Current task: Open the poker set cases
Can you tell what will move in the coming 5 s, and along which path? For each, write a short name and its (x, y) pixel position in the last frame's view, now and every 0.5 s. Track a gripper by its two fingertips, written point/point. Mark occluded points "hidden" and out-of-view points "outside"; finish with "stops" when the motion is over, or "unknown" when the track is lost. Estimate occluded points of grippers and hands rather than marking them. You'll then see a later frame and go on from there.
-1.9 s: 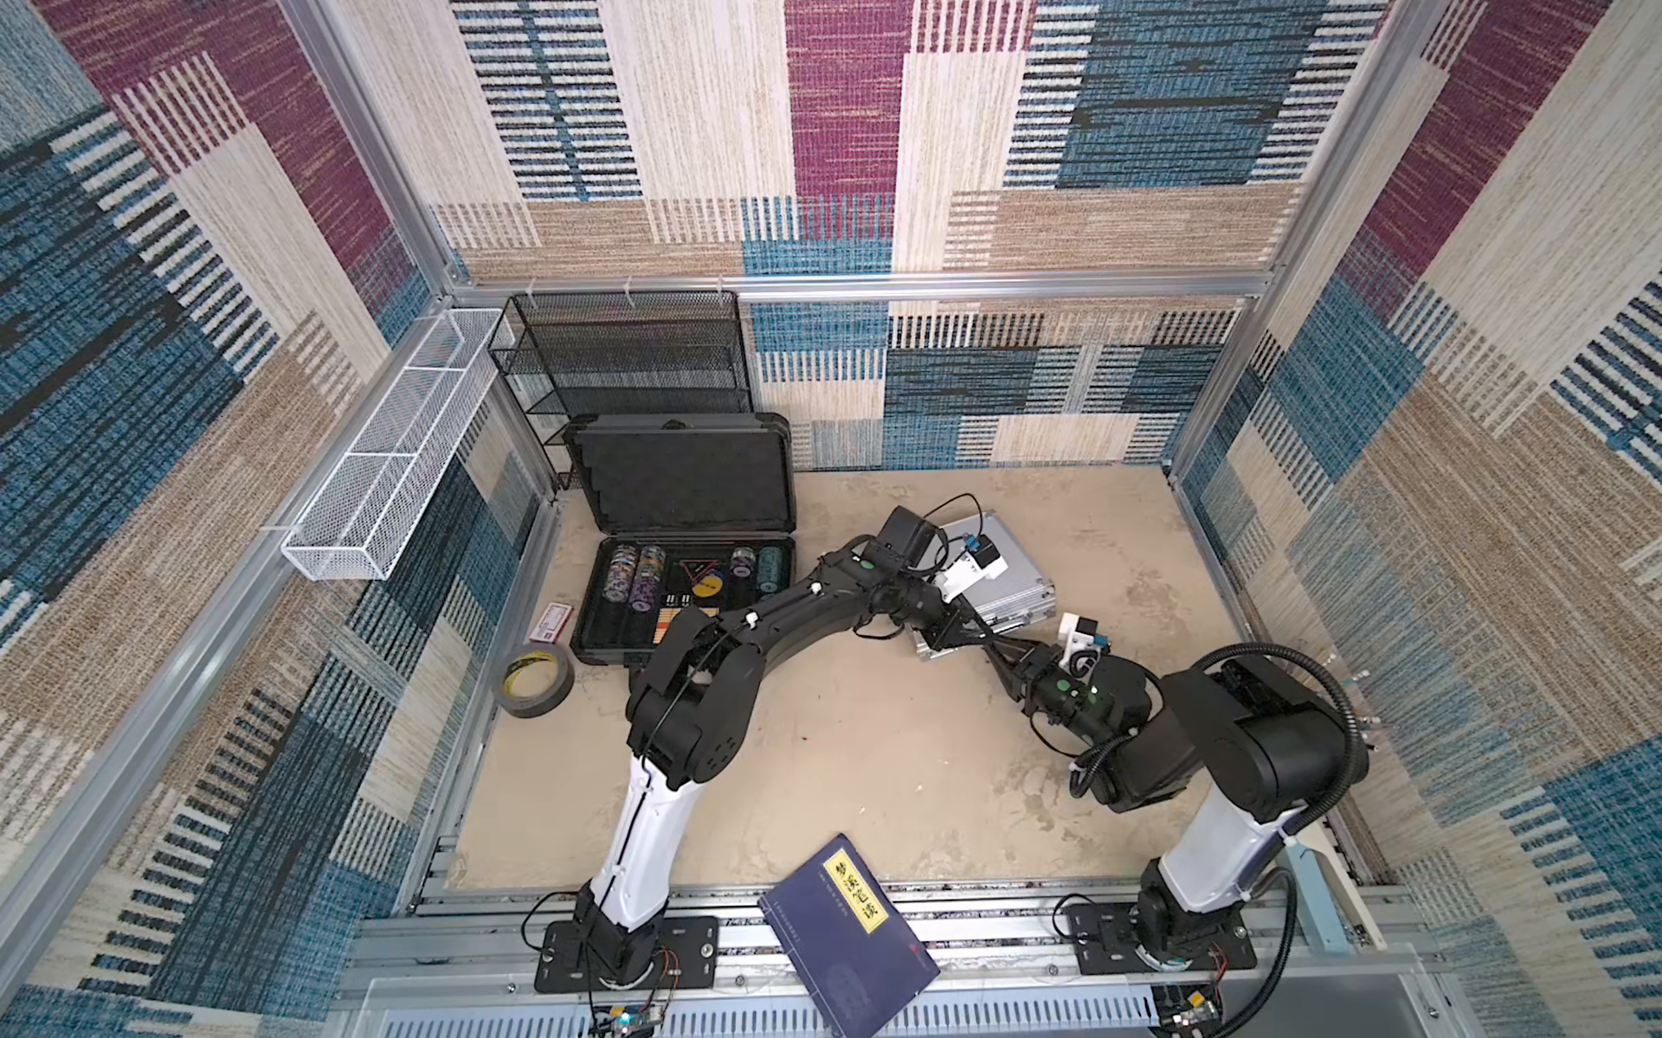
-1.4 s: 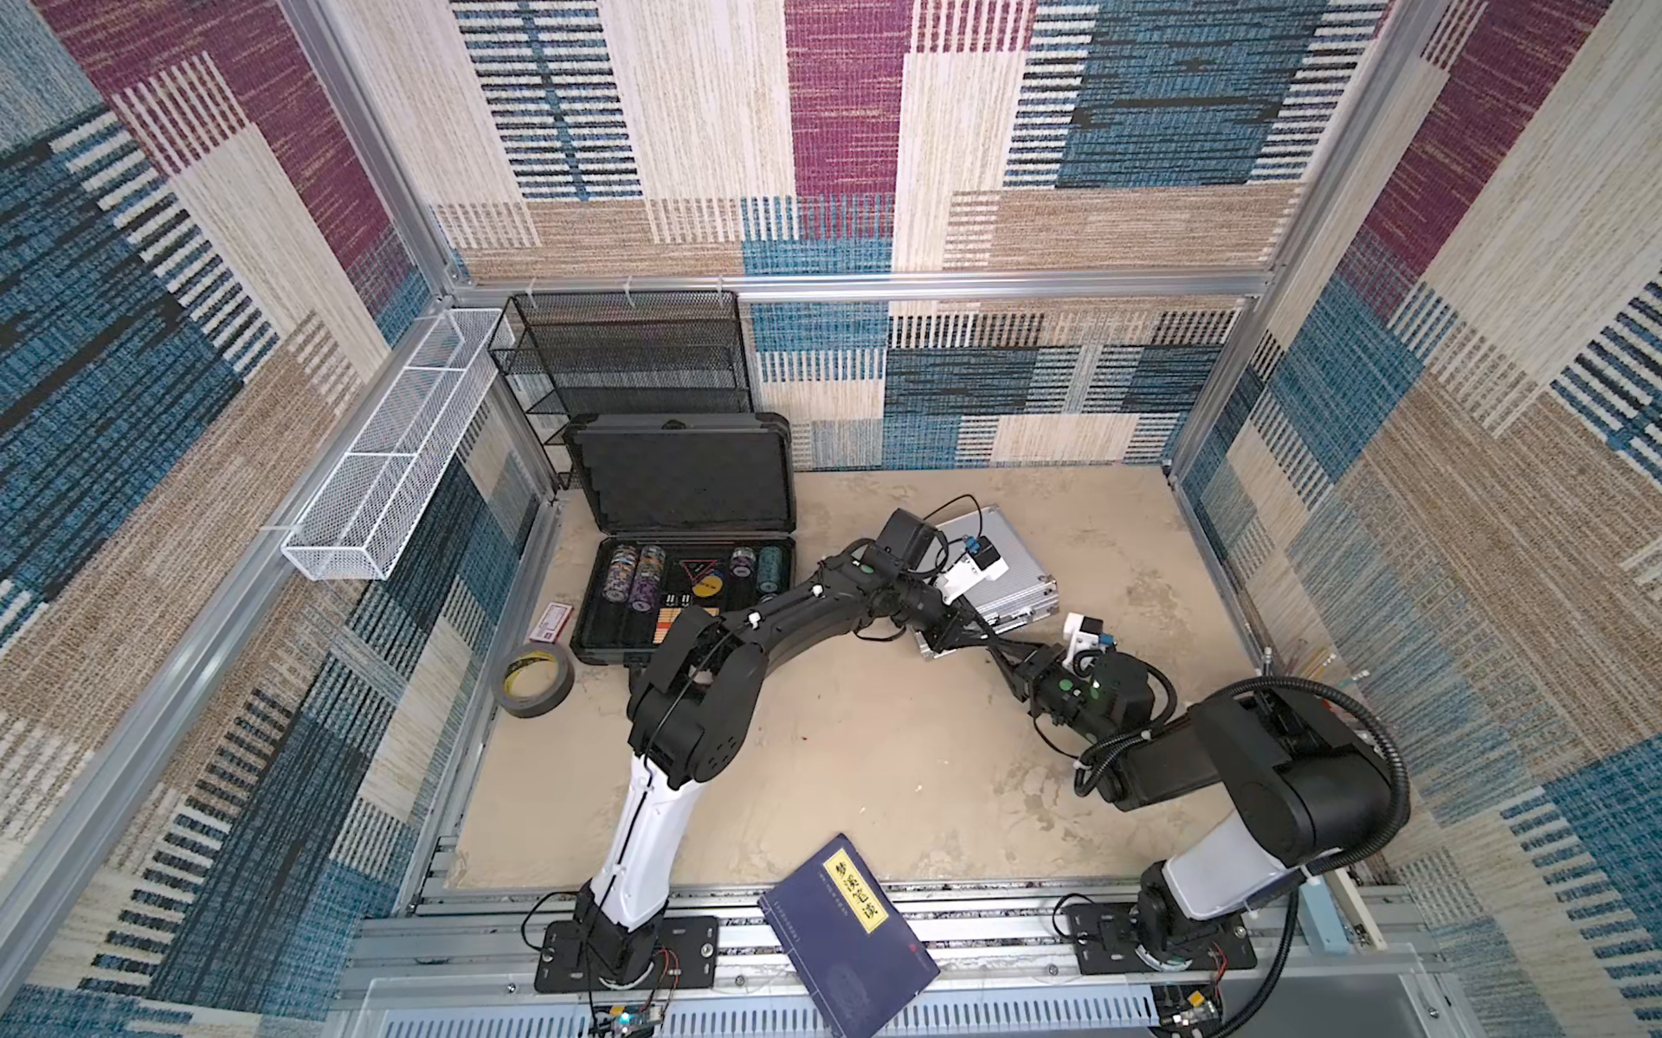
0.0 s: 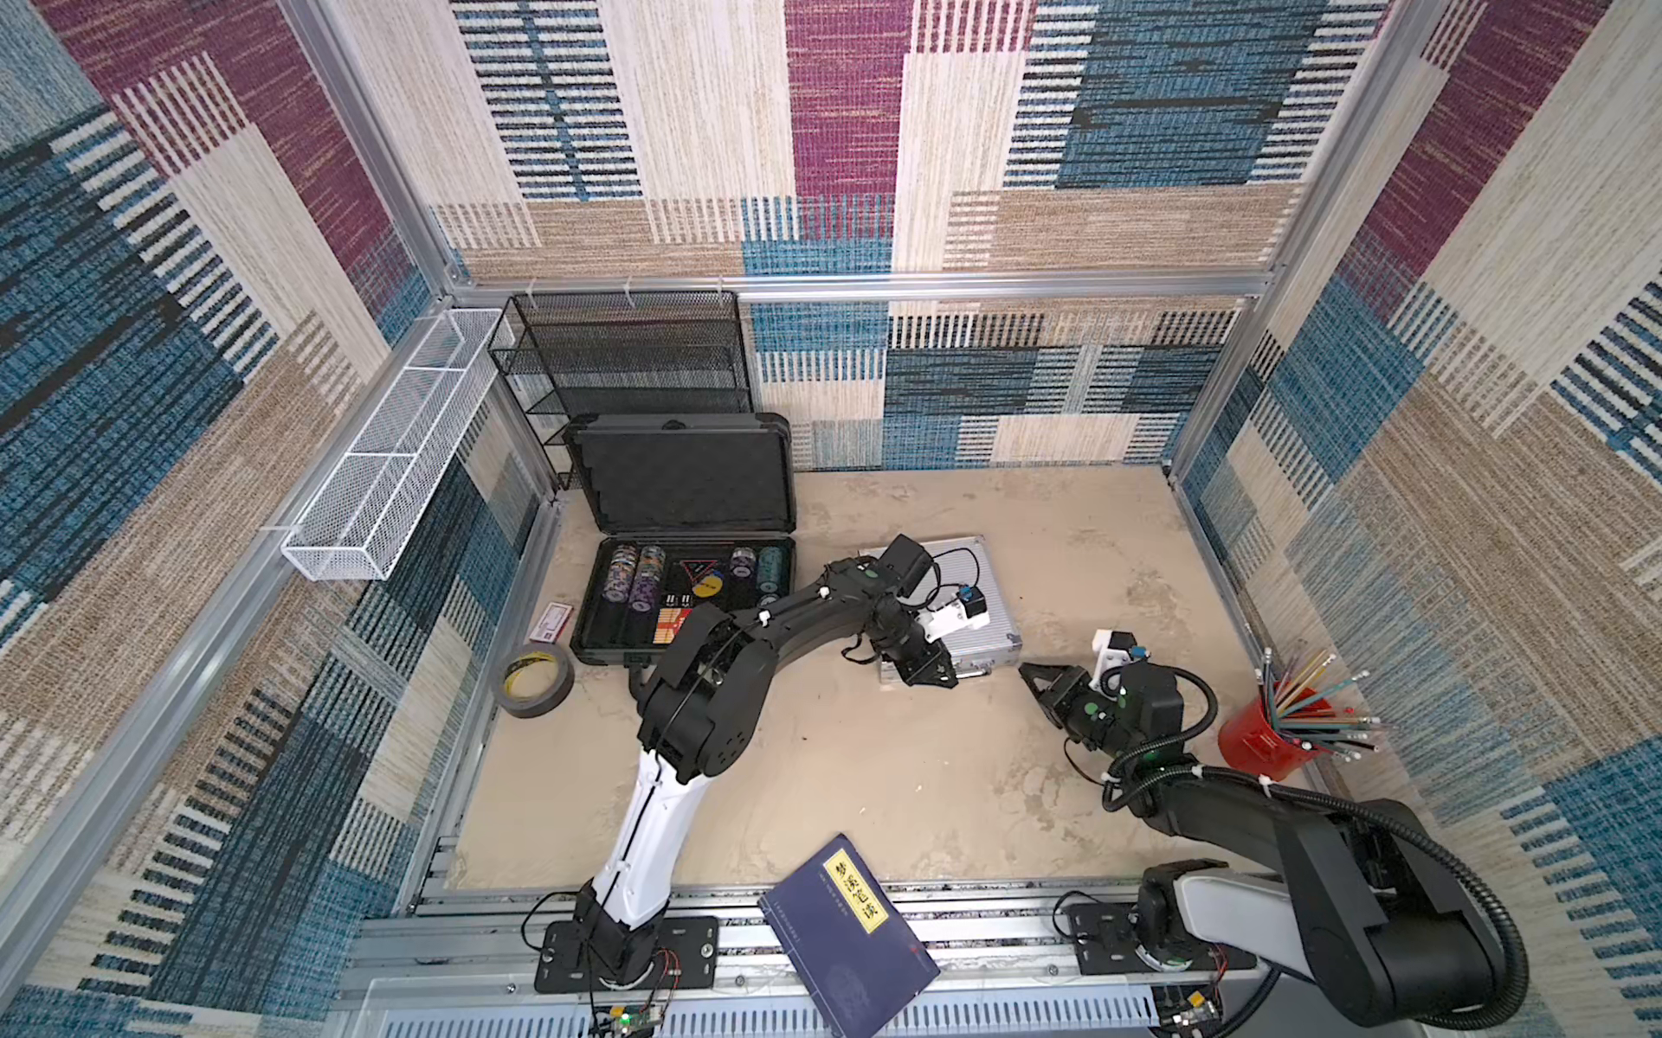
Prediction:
robot's left gripper: (951, 678)/(954, 682) (950, 685)/(952, 690) (947, 697)/(949, 702) (941, 700)/(943, 707) (939, 698)/(942, 709) (929, 688)/(936, 711) (925, 661)/(934, 687) (906, 604)/(920, 622) (911, 619)/(925, 634) stops
robot's right gripper: (1021, 667)/(1025, 673) (1019, 671)/(1024, 677) (1020, 674)/(1025, 681) (1021, 677)/(1027, 684) (1023, 679)/(1028, 686) (1025, 670)/(1031, 676) (1026, 658)/(1035, 665) (1007, 638)/(1026, 645) (967, 653)/(991, 656) (933, 664)/(961, 665) (932, 664)/(957, 665)

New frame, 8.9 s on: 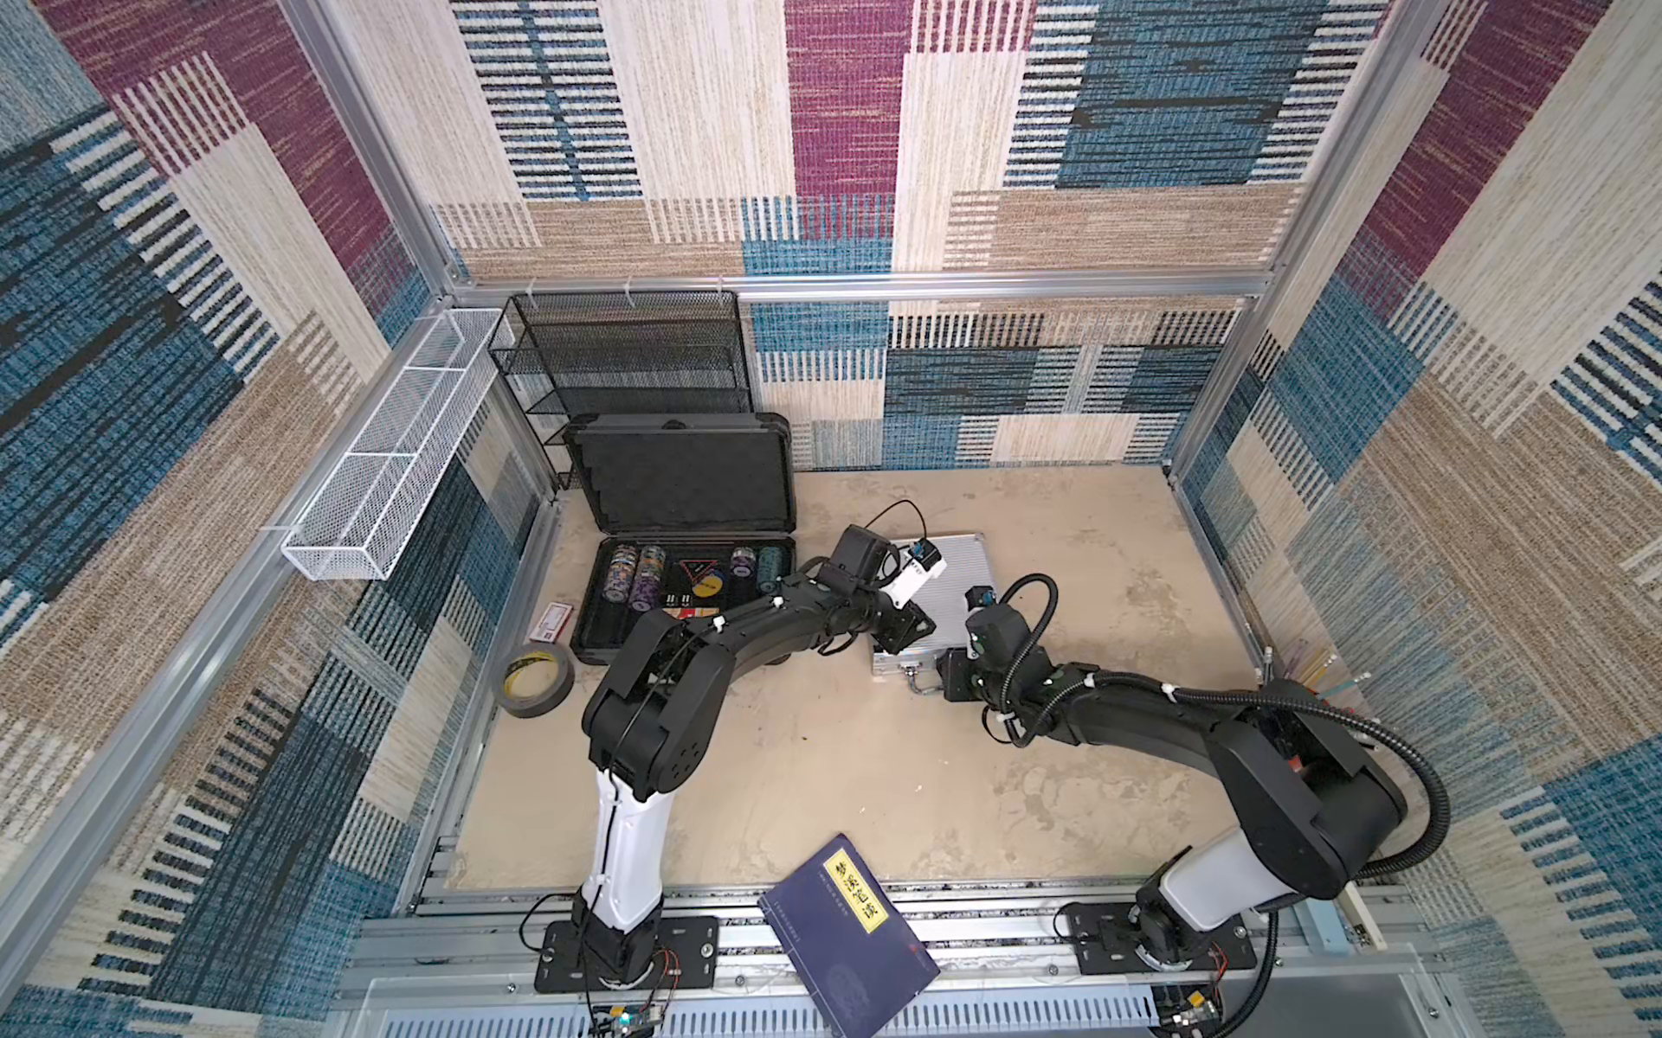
robot's left gripper: (918, 620)/(930, 631) (917, 620)/(929, 631) (917, 620)/(929, 632) (917, 621)/(929, 633) (919, 624)/(931, 635) (920, 624)/(932, 635) (919, 623)/(930, 634) (892, 605)/(910, 619) (842, 603)/(872, 611) (857, 597)/(884, 596) (875, 602)/(901, 600)
robot's right gripper: (942, 663)/(959, 663) (948, 667)/(973, 667) (933, 667)/(959, 665) (951, 666)/(963, 666) (964, 679)/(977, 679) (968, 704)/(991, 705) (969, 679)/(1002, 681) (1006, 601)/(1042, 609) (996, 591)/(1031, 596) (987, 615)/(1018, 620) (991, 621)/(1020, 628)

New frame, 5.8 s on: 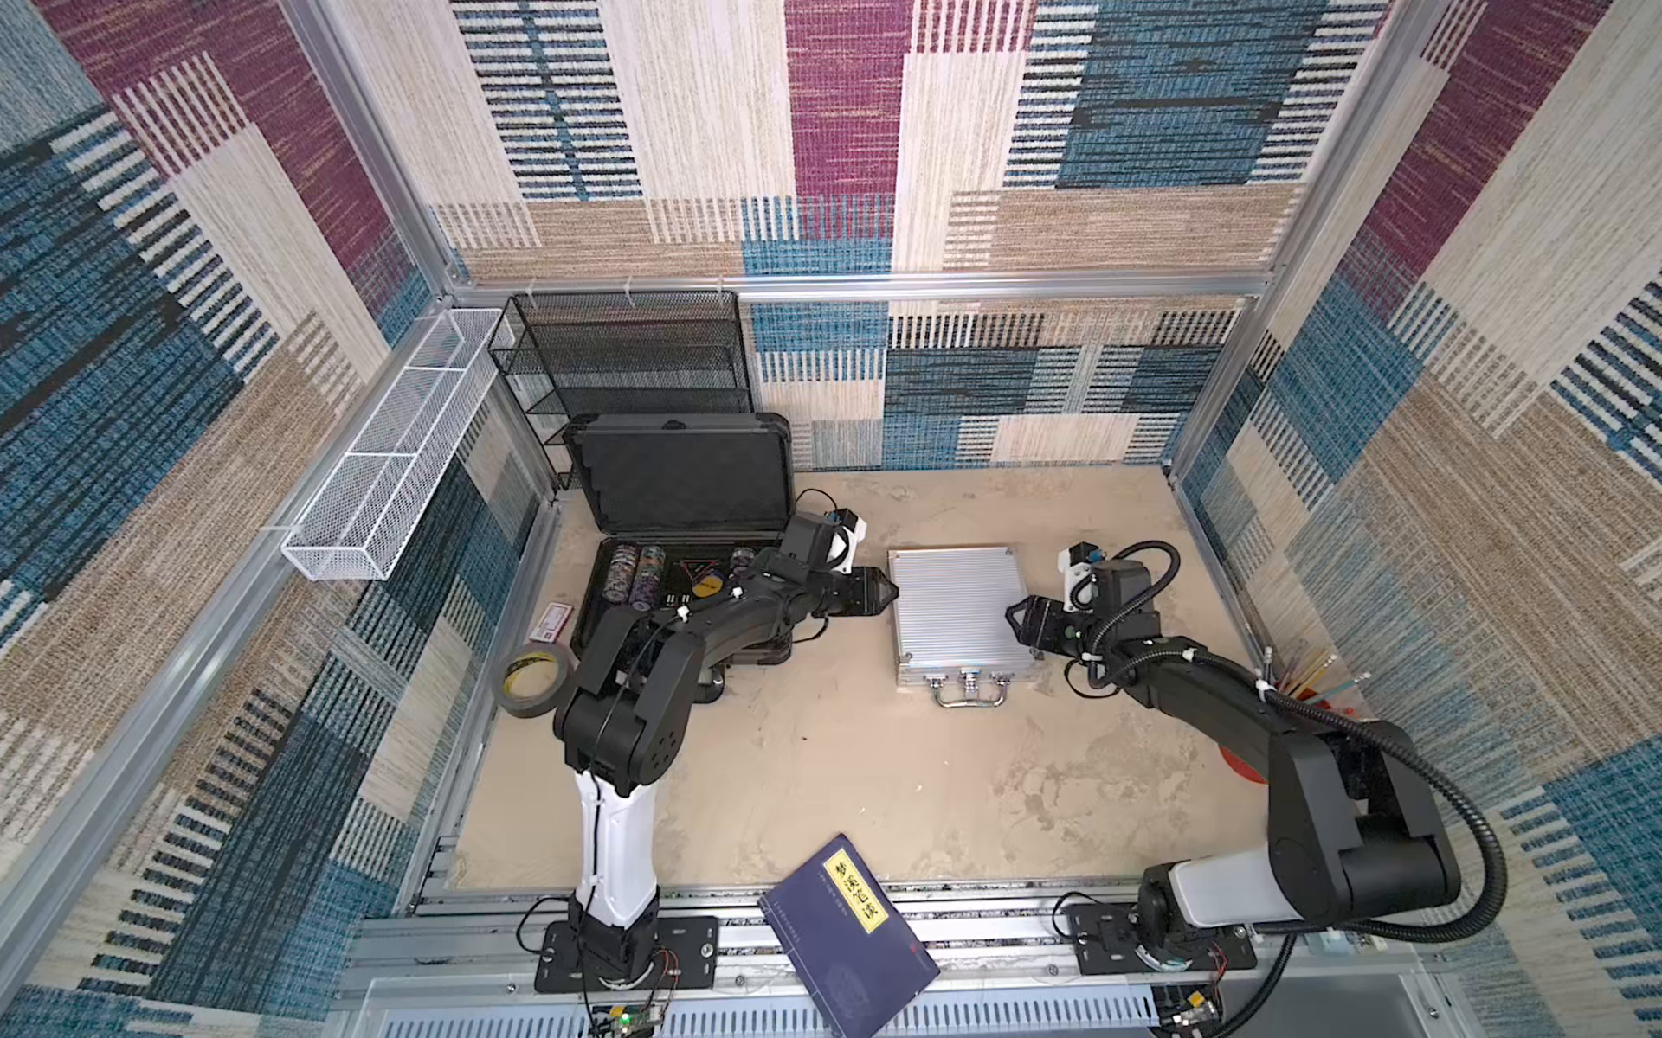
robot's left gripper: (873, 594)/(898, 593) (858, 614)/(885, 614) (880, 629)/(905, 630) (888, 629)/(913, 629) (889, 624)/(914, 623) (890, 611)/(915, 610) (892, 594)/(916, 594) (892, 584)/(917, 584) (897, 558)/(922, 557) (914, 512)/(937, 511) (854, 511)/(879, 508)
robot's right gripper: (1008, 613)/(1044, 622) (1010, 646)/(1045, 657) (1005, 654)/(1037, 666) (1003, 651)/(1031, 663) (1003, 644)/(1030, 659) (1010, 624)/(1033, 642) (1013, 604)/(1032, 624) (1018, 583)/(1034, 609) (1022, 553)/(1036, 581) (1016, 521)/(1023, 551) (1014, 525)/(1032, 550)

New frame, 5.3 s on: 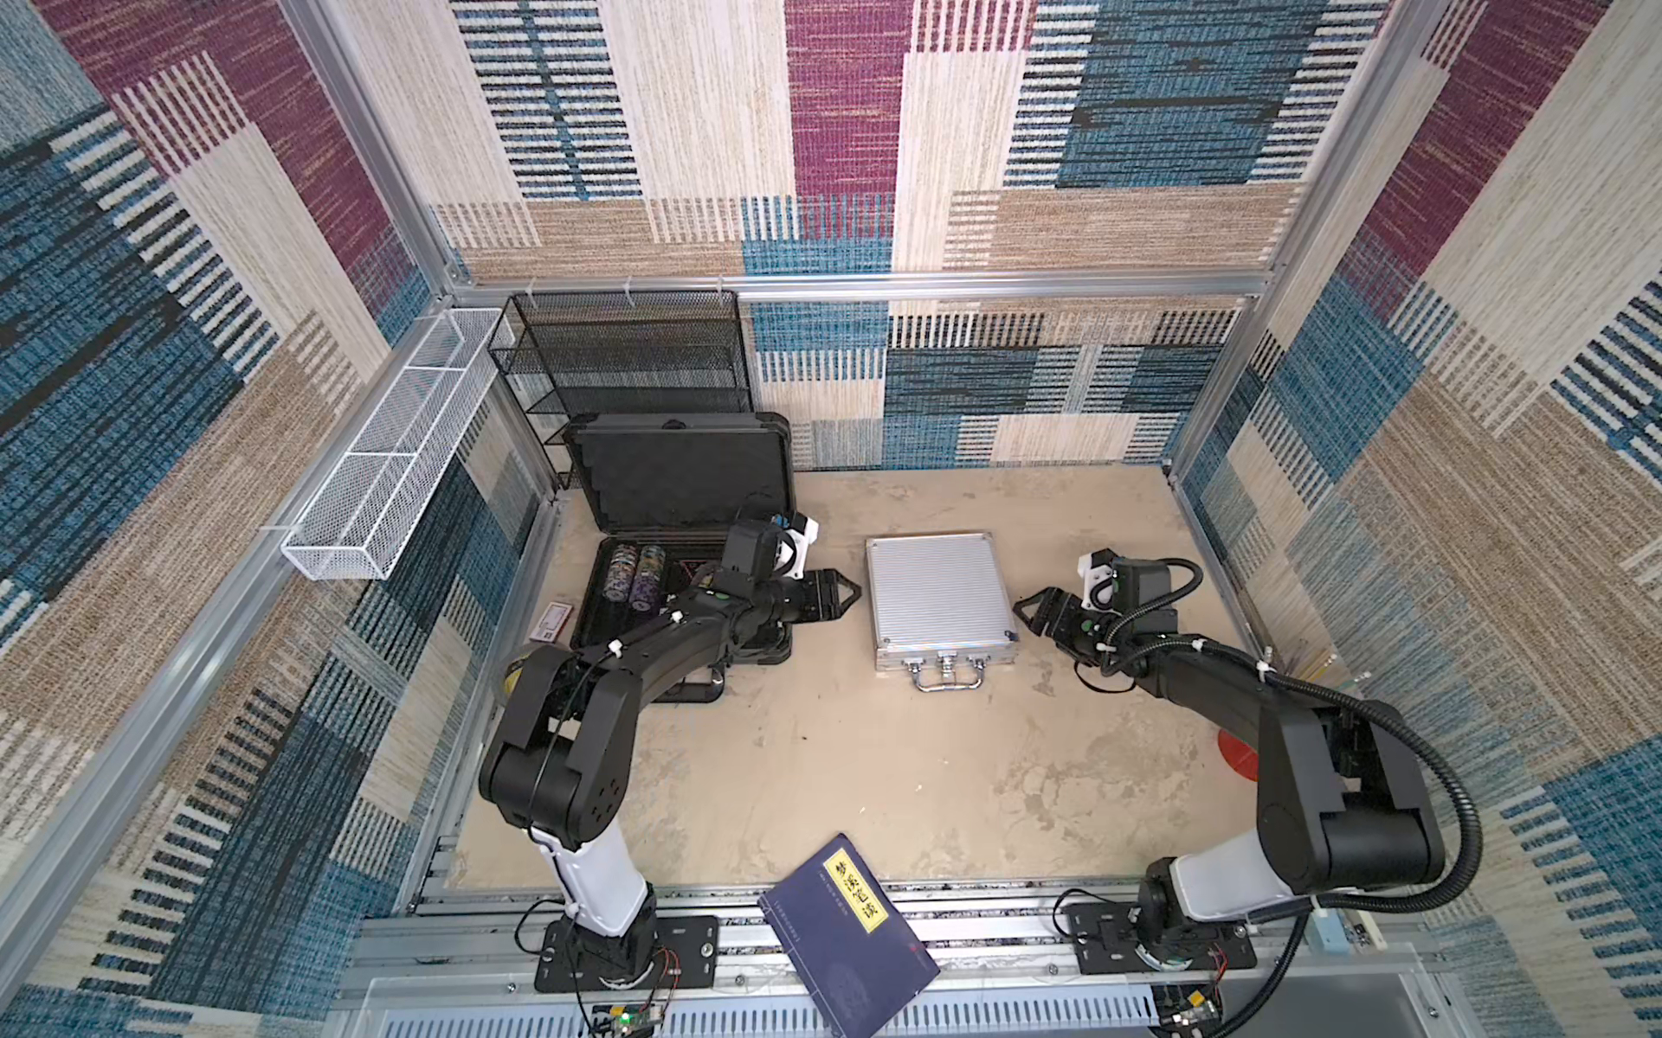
silver aluminium poker case: (940, 605) (940, 605) (940, 605) (940, 605) (942, 605) (945, 604) (944, 602) (943, 600) (943, 596) (943, 582) (943, 569)
robot's left gripper: (832, 596)/(862, 592) (851, 631)/(881, 627) (861, 636)/(890, 632) (874, 638)/(903, 634) (874, 630)/(904, 624) (881, 619)/(910, 615) (881, 610)/(911, 606) (883, 602)/(912, 599) (874, 597)/(905, 596) (865, 639)/(892, 637) (870, 649)/(891, 648)
robot's right gripper: (1015, 608)/(1046, 629) (1003, 630)/(1036, 647) (987, 630)/(1017, 646) (989, 619)/(1014, 634) (991, 620)/(1011, 638) (996, 620)/(1012, 645) (996, 584)/(1007, 609) (993, 561)/(998, 586) (988, 524)/(991, 546) (980, 490)/(982, 507) (976, 466)/(977, 481)

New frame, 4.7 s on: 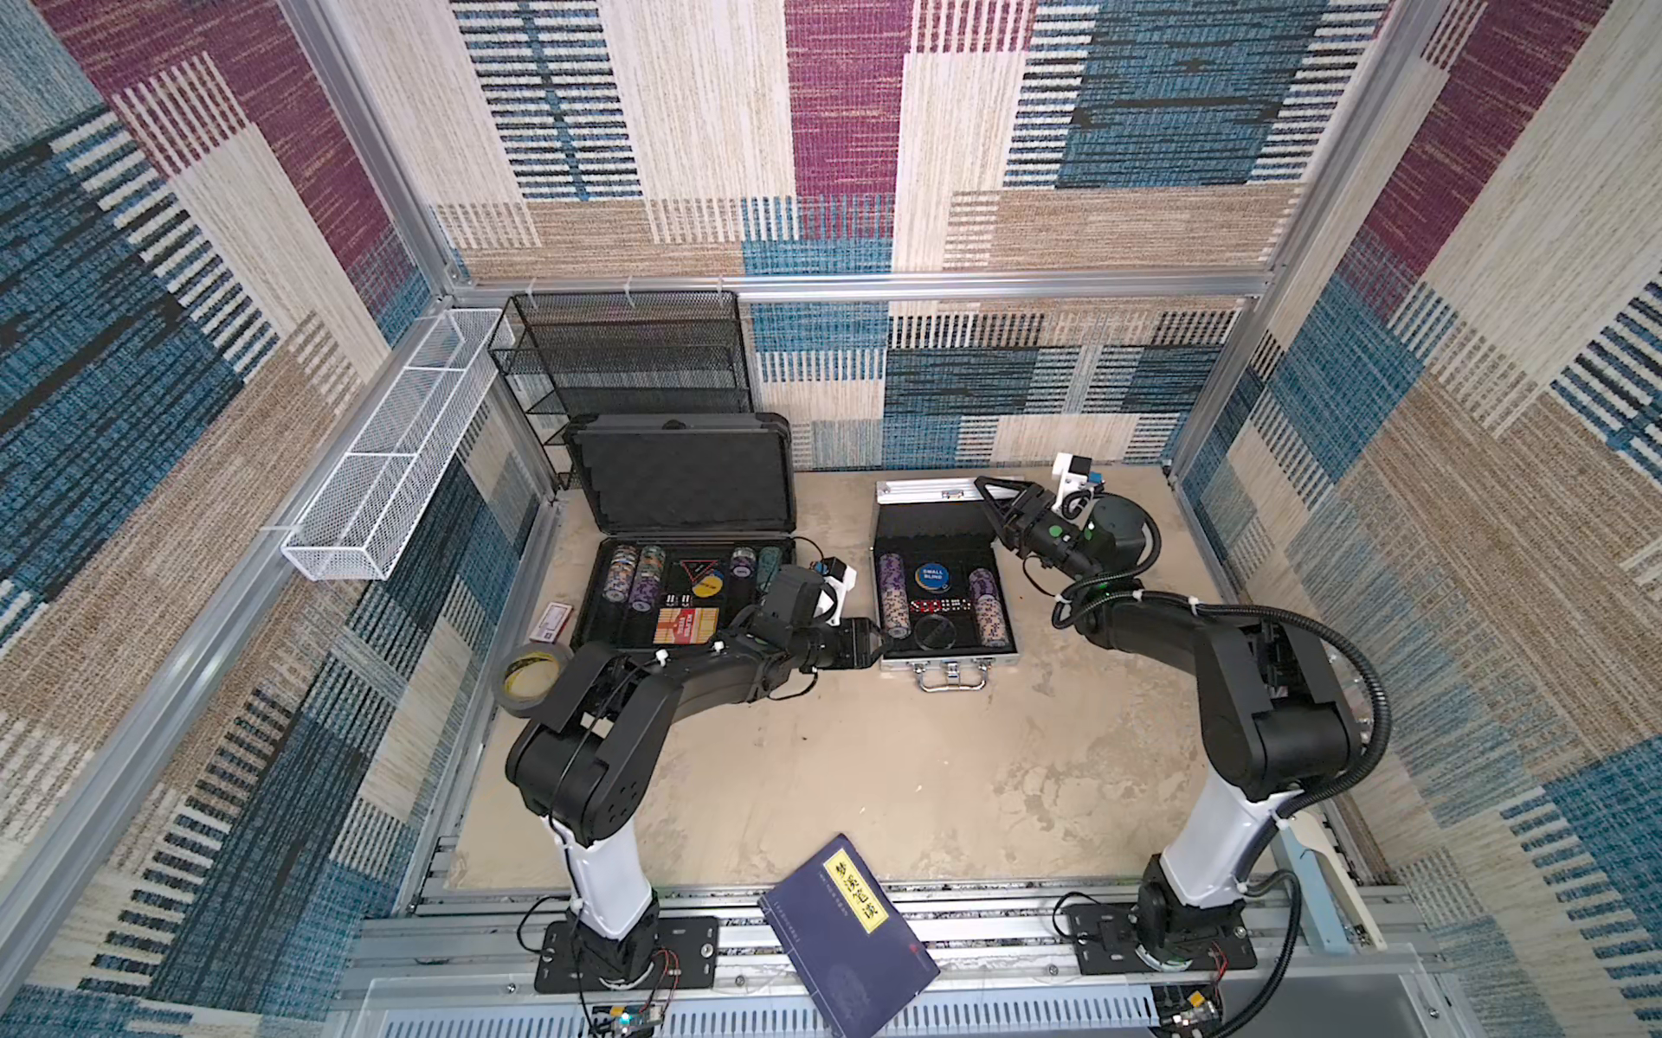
robot's left gripper: (867, 643)/(891, 642) (871, 651)/(891, 650) (876, 652)/(892, 651) (872, 650)/(888, 648) (871, 645)/(887, 644) (880, 638)/(891, 637) (886, 634)/(896, 633) (885, 635)/(894, 634) (876, 633)/(892, 631) (819, 569)/(844, 567) (635, 606)/(680, 595)
robot's right gripper: (977, 480)/(979, 495) (976, 457)/(977, 472) (979, 447)/(978, 465) (984, 434)/(989, 459) (1000, 514)/(1024, 527) (1015, 612)/(1037, 623) (1013, 623)/(1027, 630) (1014, 622)/(1025, 628) (1018, 613)/(1030, 619) (1038, 572)/(1054, 579) (1112, 578)/(1166, 602)

